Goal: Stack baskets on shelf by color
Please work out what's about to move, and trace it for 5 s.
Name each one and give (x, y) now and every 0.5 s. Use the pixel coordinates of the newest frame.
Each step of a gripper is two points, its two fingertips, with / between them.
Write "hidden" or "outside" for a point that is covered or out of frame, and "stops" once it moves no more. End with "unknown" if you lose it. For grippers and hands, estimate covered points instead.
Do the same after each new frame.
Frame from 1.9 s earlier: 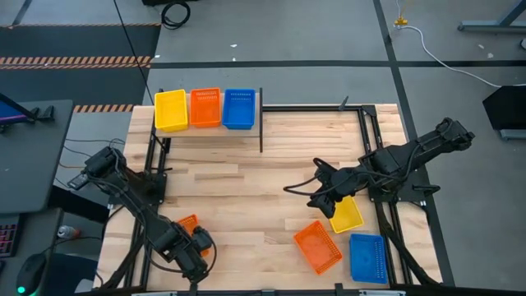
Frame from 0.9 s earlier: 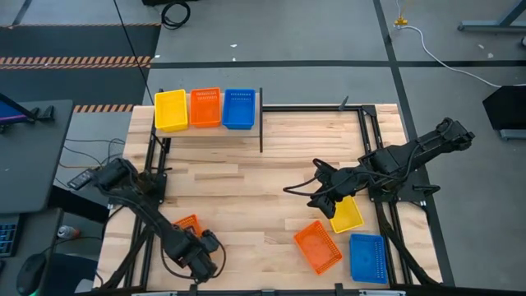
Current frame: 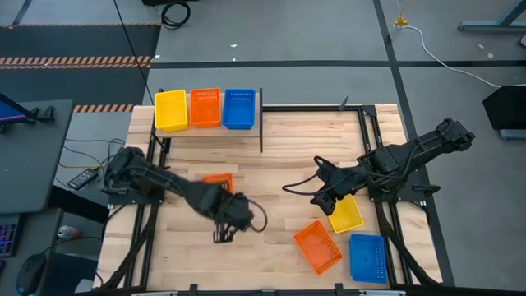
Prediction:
orange basket: (219, 194) (222, 144) (219, 102) (209, 97) (206, 98) (202, 97) (195, 94) (186, 95) (195, 97) (201, 100) (204, 103)
robot's left gripper: (227, 215)/(227, 215) (234, 171)/(234, 171) (232, 124)/(232, 125) (219, 102)/(219, 102) (218, 102)/(218, 102) (214, 99)/(214, 100) (209, 97)/(210, 98) (196, 105)/(196, 106) (206, 107)/(207, 107) (211, 112)/(211, 113) (211, 111)/(211, 115)
robot's right gripper: (311, 202)/(315, 196) (305, 180)/(310, 175) (308, 160)/(311, 154) (310, 143)/(314, 138) (312, 134)/(317, 130) (312, 133)/(317, 128) (312, 133)/(317, 128) (313, 132)/(318, 127) (313, 131)/(318, 126) (313, 131)/(318, 127) (314, 127)/(320, 123)

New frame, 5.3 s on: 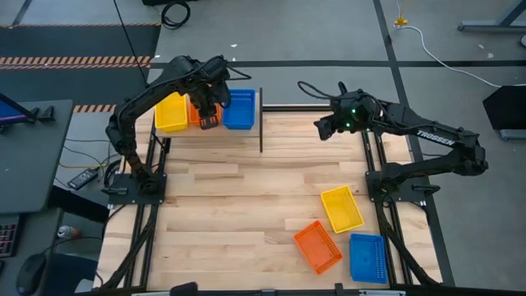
robot's left gripper: (211, 111)/(212, 115) (223, 105)/(224, 108) (258, 119)/(259, 122) (282, 136)/(284, 138) (289, 144)/(291, 147) (292, 158)/(294, 162) (298, 152)/(300, 156) (292, 153)/(294, 156) (296, 175)/(298, 178) (302, 163)/(304, 165) (309, 174)/(310, 176)
robot's right gripper: (314, 123)/(321, 120) (309, 126)/(314, 123) (319, 149)/(322, 143) (317, 155)/(318, 149) (335, 163)/(336, 156) (335, 188)/(337, 183) (326, 178)/(328, 175) (343, 204)/(342, 200) (360, 212)/(360, 205) (354, 219)/(357, 212) (351, 220)/(356, 215)

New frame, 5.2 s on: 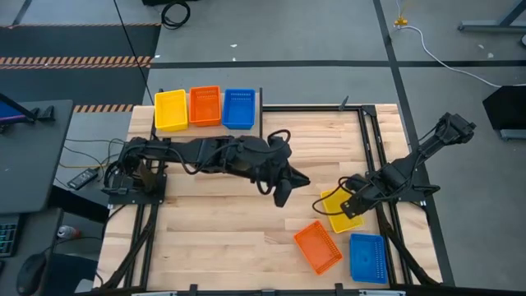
yellow basket: (342, 209) (342, 209) (337, 210) (320, 213) (309, 214) (313, 217) (313, 218) (313, 218) (310, 215) (299, 199) (288, 187)
orange basket: (318, 247) (318, 247) (316, 248) (312, 252) (310, 254) (310, 254) (310, 254) (309, 255) stops
robot's left gripper: (308, 179)/(310, 182) (310, 181)/(311, 183) (312, 179)/(313, 182) (312, 183)/(312, 186) (311, 189)/(311, 191) (310, 187)/(311, 190) (309, 184)/(310, 186) (309, 183)/(310, 186) (309, 183)/(310, 186) (307, 184)/(308, 187) (282, 186)/(283, 190)
robot's right gripper: (351, 212)/(358, 208) (354, 205)/(362, 202) (349, 211)/(357, 208) (321, 206)/(329, 206) (311, 198)/(317, 197) (317, 202)/(322, 198) (322, 207)/(326, 203) (321, 216)/(325, 211) (318, 209)/(318, 209) (304, 194)/(305, 194) (296, 187)/(299, 188)

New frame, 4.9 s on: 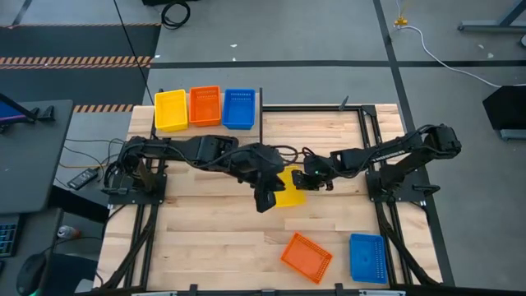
yellow basket: (288, 187) (287, 188) (288, 188) (288, 188) (287, 189) (287, 189) (285, 186) (284, 183) (265, 150) (242, 116) (216, 90)
robot's left gripper: (284, 186)/(285, 189) (281, 185)/(282, 190) (282, 184)/(285, 194) (284, 192)/(288, 204) (296, 194)/(300, 207) (296, 199)/(298, 211) (288, 205)/(289, 208) (287, 203)/(287, 203) (269, 174)/(269, 174) (248, 140)/(248, 141) (226, 109)/(226, 110)
robot's right gripper: (297, 188)/(299, 189) (293, 186)/(302, 187) (314, 167)/(322, 168) (321, 162)/(326, 162) (330, 154)/(331, 153) (335, 154)/(335, 153) (335, 154)/(335, 153) (335, 153)/(335, 152) (335, 153)/(335, 152) (332, 142)/(335, 141) (324, 140)/(328, 138)

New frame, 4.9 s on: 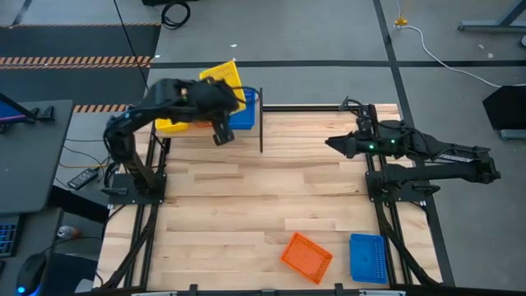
yellow basket: (223, 88) (189, 97) (182, 101) (174, 105) (170, 107) stops
robot's left gripper: (230, 114)/(230, 114) (197, 115)/(197, 115) (172, 123)/(172, 123) (169, 119)/(169, 120) (169, 117)/(170, 121) (169, 117)/(171, 121) (189, 109)/(191, 113) (228, 116)/(231, 120) (264, 149)/(265, 152) (276, 158)/(277, 161) (277, 176)/(278, 179)
robot's right gripper: (325, 141)/(328, 139) (324, 136)/(328, 134) (323, 131)/(328, 130) (322, 131)/(327, 130) (322, 131)/(328, 130) (322, 132)/(327, 131) (314, 148)/(318, 145) (306, 161)/(307, 157) (313, 187)/(313, 182) (311, 192)/(312, 188) (308, 195)/(310, 192)

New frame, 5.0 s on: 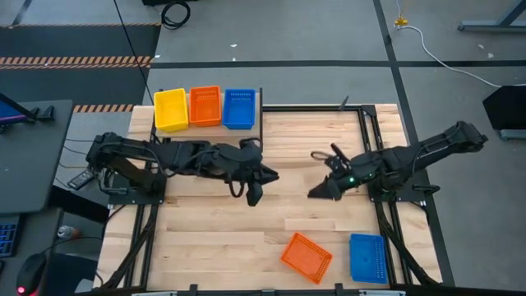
blue basket: (368, 258) (368, 258) (368, 258) (368, 258) (368, 258) (368, 258) (368, 258) (368, 258) (365, 253) (352, 235) (337, 215)
robot's left gripper: (277, 176)/(278, 179) (277, 197)/(277, 200) (281, 181)/(282, 183) (282, 178)/(283, 180) (281, 183)/(282, 185) (282, 194)/(282, 197) (282, 201)/(281, 204) (283, 195)/(283, 197) (285, 186)/(285, 187) (290, 172)/(290, 173) (289, 174)/(290, 175)
robot's right gripper: (308, 195)/(310, 192) (322, 234)/(326, 231) (345, 253)/(352, 249) (358, 259)/(365, 253) (354, 245)/(365, 241) (349, 253)/(361, 250) (347, 260)/(359, 257) (343, 249)/(355, 246) (341, 245)/(352, 241) (330, 235)/(341, 231) (315, 210)/(325, 207)

